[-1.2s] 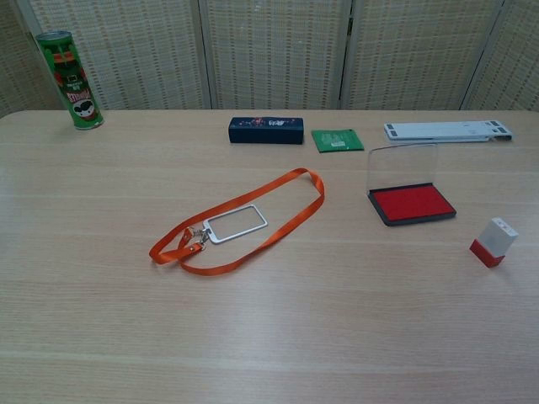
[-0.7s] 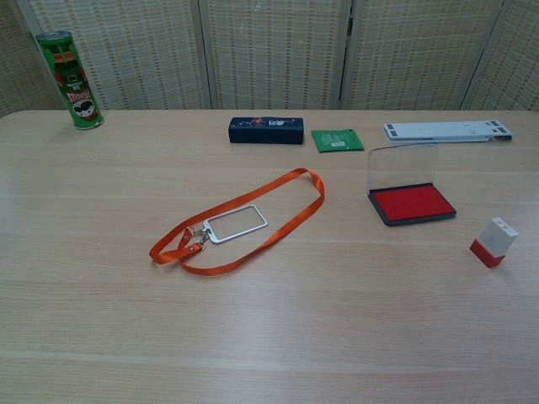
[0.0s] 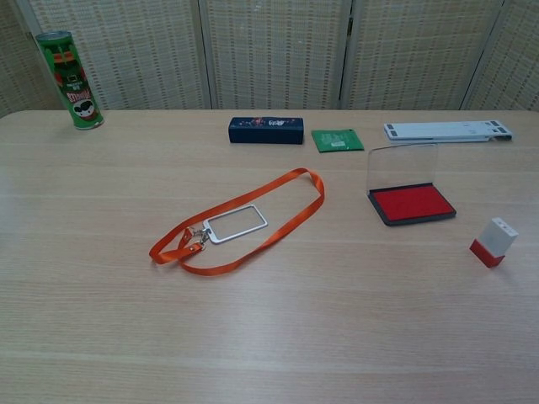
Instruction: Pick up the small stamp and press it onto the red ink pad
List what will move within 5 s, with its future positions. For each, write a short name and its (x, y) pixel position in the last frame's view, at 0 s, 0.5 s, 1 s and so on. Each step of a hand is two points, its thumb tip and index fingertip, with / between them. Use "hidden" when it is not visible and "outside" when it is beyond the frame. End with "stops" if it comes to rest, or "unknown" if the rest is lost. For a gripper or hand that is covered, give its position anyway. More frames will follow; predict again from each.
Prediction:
small white and red stamp: (494, 242) (494, 242) (494, 242) (494, 242) (494, 242) (493, 234) (482, 212) (465, 194) (446, 181) (429, 185) (424, 191)
five-fingered robot hand: outside (535, 239)/(484, 190) (523, 244)/(478, 204) (514, 251)/(479, 218) (507, 251)/(484, 226) (502, 243)/(487, 220) (490, 221)/(478, 198) (472, 201)/(461, 181) (452, 188)/(443, 171) (433, 191)/(424, 174) (428, 196)/(419, 180)

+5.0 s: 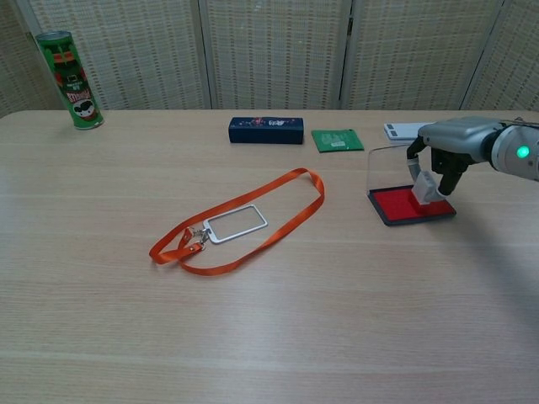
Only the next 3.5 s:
small white and red stamp: (424, 191) (423, 193) (433, 189) (441, 223) (440, 229) (447, 231) stops
five-fingered robot hand: (428, 196)/(419, 180) (425, 199)/(416, 183) (439, 197)/(427, 179) (447, 231)/(435, 212) (447, 239)/(433, 219) (456, 241)/(435, 218) (462, 238)/(421, 199) (474, 228)/(424, 180)

